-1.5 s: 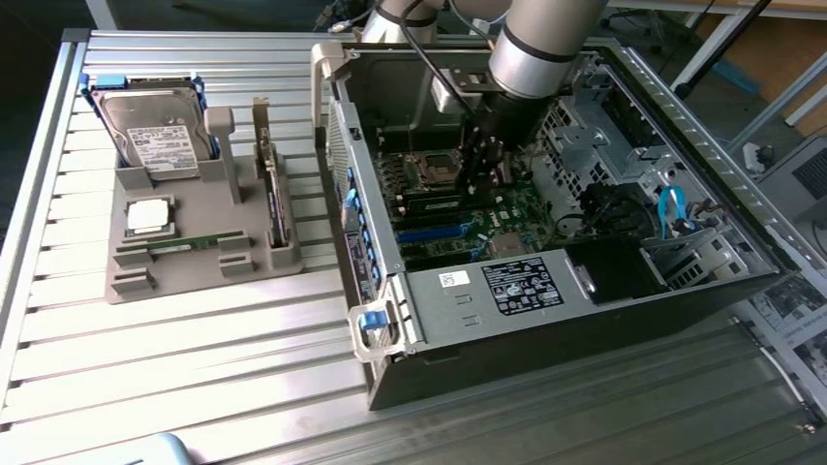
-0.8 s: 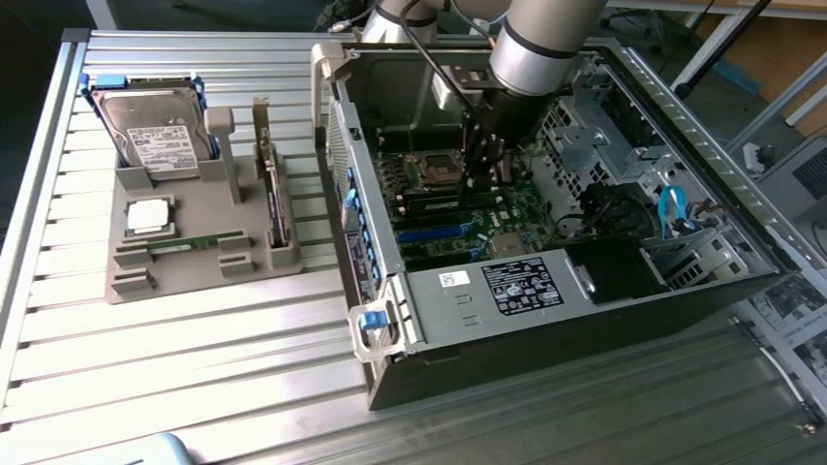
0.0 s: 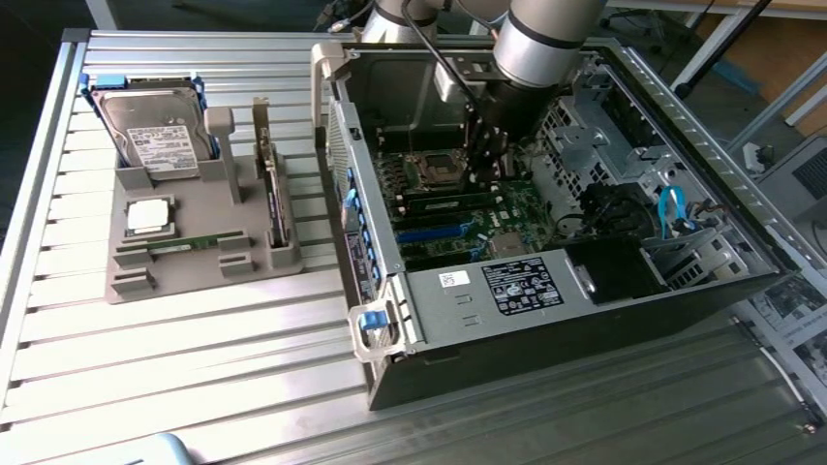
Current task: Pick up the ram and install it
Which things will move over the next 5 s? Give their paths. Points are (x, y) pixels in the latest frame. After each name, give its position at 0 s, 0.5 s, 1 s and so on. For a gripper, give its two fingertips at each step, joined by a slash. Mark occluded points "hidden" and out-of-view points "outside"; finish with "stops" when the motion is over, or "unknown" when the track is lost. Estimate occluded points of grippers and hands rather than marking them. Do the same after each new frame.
gripper: (470, 189)/(471, 190) (471, 189)/(471, 189) (472, 189)/(472, 189) (480, 188)/(480, 189) (486, 188)/(487, 188) (491, 187)/(491, 187) (496, 187)/(496, 187) (503, 186)/(503, 186) (508, 185)/(508, 185) (513, 185)/(514, 185) (518, 184)/(518, 184)

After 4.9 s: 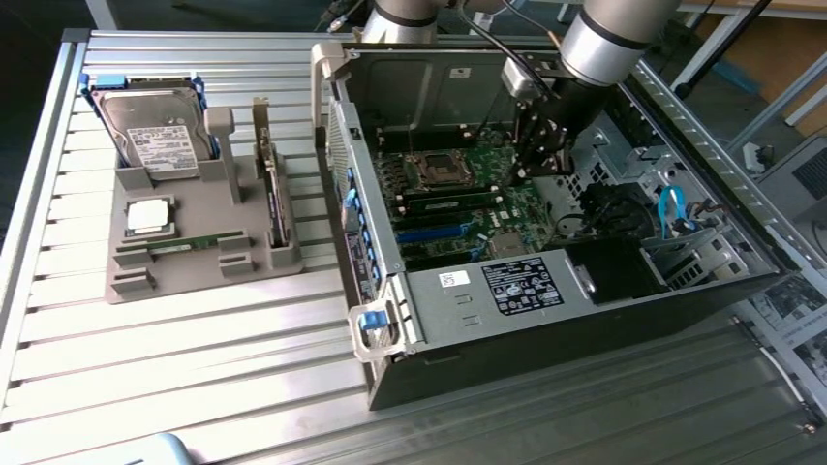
gripper: (517, 184)/(517, 184) (519, 184)/(520, 184) (521, 184)/(522, 184) (526, 183)/(526, 184) (527, 183)/(527, 183) (528, 183)/(529, 183) (534, 183)/(535, 183) (534, 183)/(535, 183) (532, 183)/(532, 184) (526, 182)/(526, 182) (524, 180)/(524, 181)

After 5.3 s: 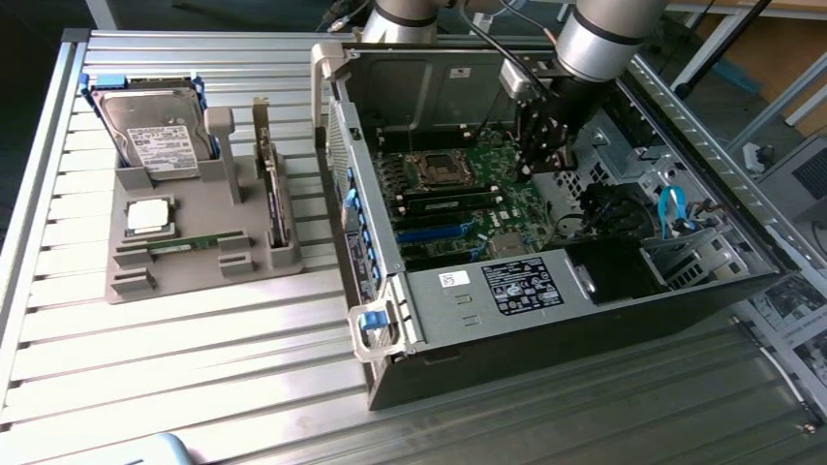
gripper: (522, 181)/(522, 181) (518, 181)/(518, 181) (518, 181)/(518, 181) (512, 182)/(512, 182) (505, 184)/(506, 184) (503, 186)/(503, 186) stops

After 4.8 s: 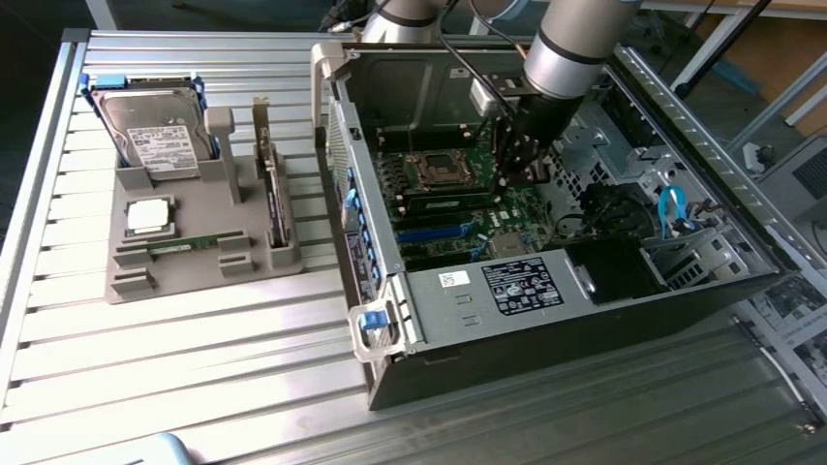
gripper: (499, 191)/(500, 191) (496, 191)/(496, 191) (482, 192)/(482, 192) (469, 193)/(470, 194) (456, 195)/(457, 195) (445, 196)/(445, 196) (433, 197)/(433, 198) (425, 199)/(425, 199) stops

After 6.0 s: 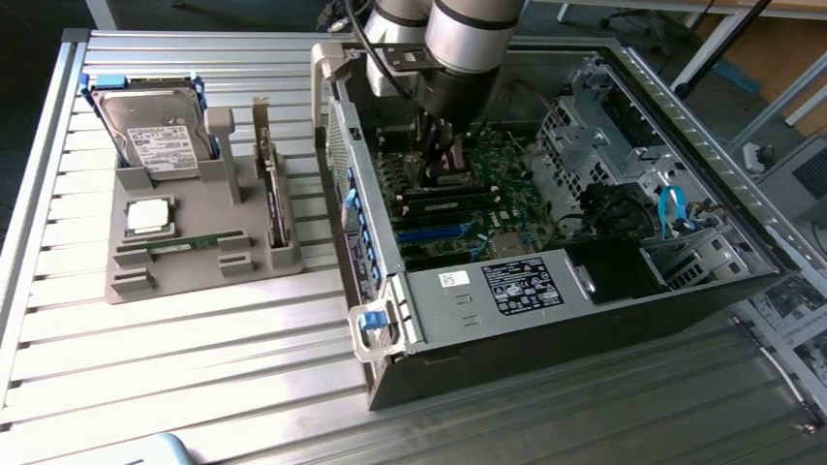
gripper: (426, 183)/(426, 184) (437, 182)/(437, 182) (446, 181)/(447, 181) (457, 178)/(457, 178) (466, 174)/(466, 175) (473, 173)/(474, 174) (492, 171)/(492, 172) (504, 170)/(505, 170) (518, 169)/(518, 169) (528, 167)/(528, 168) (528, 167)/(528, 167)

